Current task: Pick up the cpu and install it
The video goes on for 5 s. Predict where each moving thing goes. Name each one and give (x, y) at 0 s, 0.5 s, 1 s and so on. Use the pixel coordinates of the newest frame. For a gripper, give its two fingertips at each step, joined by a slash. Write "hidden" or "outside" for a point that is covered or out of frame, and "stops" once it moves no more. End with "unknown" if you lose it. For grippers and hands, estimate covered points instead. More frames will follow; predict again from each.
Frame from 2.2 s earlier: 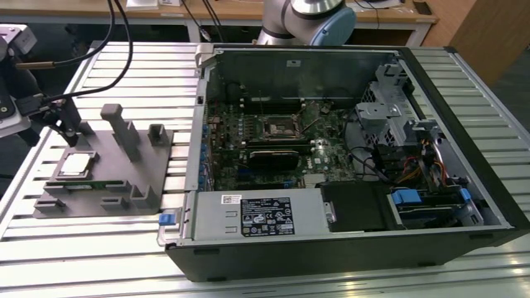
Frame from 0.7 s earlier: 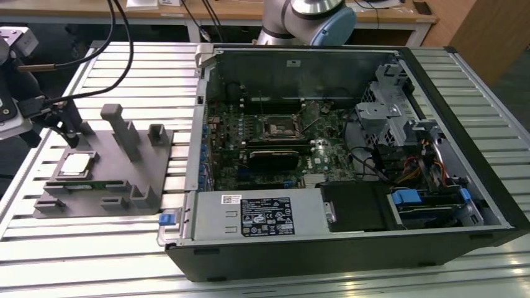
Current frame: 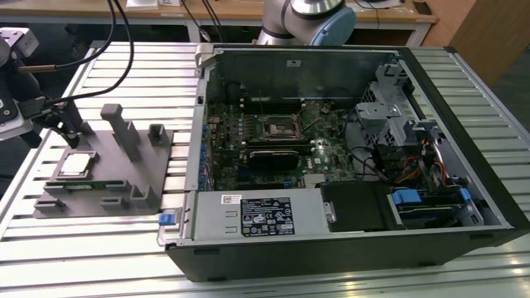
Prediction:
gripper: (84, 152)/(51, 152) (85, 153)/(52, 153) (85, 153)/(52, 154) (86, 155)/(53, 155) (88, 157)/(55, 157) (89, 158)/(56, 158) stops

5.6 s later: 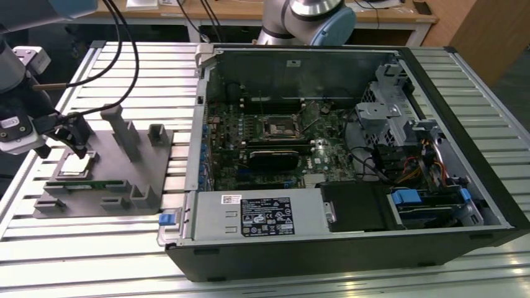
gripper: (91, 161)/(59, 161) (91, 161)/(60, 161) (92, 162)/(61, 162) (93, 163)/(61, 163) (94, 164)/(63, 164) (95, 166)/(65, 166) (97, 167)/(66, 167) (98, 169)/(68, 169) (97, 170)/(71, 170) stops

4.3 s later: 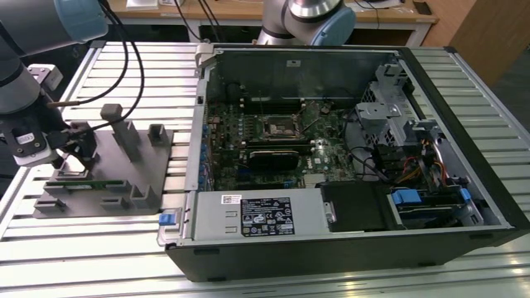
silver square CPU: (76, 165) (76, 165) (76, 164) (75, 163) (74, 161) (72, 160) (69, 157) (67, 156) (66, 155) (65, 154) (63, 152)
gripper: (97, 170)/(71, 170) (98, 171)/(72, 170) (98, 171)/(72, 171) (96, 171)/(75, 171) (95, 170)/(73, 169) (94, 168)/(72, 167) (91, 165)/(69, 165) (89, 162)/(66, 162) (89, 162)/(66, 162) (87, 161)/(64, 160) (86, 159)/(63, 159)

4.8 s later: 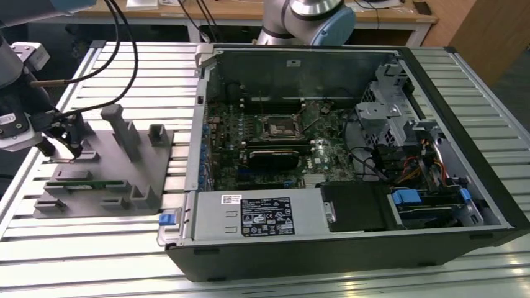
silver square CPU: (64, 152) (62, 151) (60, 149) (59, 147) (58, 146) (57, 145) (56, 144) (55, 143) (54, 141) stops
gripper: (86, 159)/(63, 159) (85, 158)/(62, 158) (84, 157)/(60, 156) (83, 155)/(59, 155) (82, 154)/(58, 154) (81, 153)/(57, 153) (80, 152)/(56, 152) (79, 151)/(55, 151) (78, 150)/(54, 150) stops

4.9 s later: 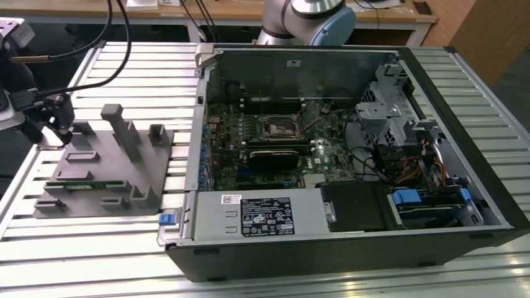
silver square CPU: (52, 139) (51, 138) (50, 137) (48, 136) (47, 135) (46, 134) (45, 133) (44, 132) (41, 129) (39, 127) (37, 124)
gripper: (77, 148)/(52, 148) (76, 147)/(51, 147) (75, 146)/(50, 146) (74, 145)/(49, 145) (74, 145)/(49, 144) (73, 144)/(48, 144) (72, 143)/(47, 143) (71, 142)/(45, 141) (69, 140)/(43, 139) (67, 137)/(41, 137) (65, 135)/(39, 135)

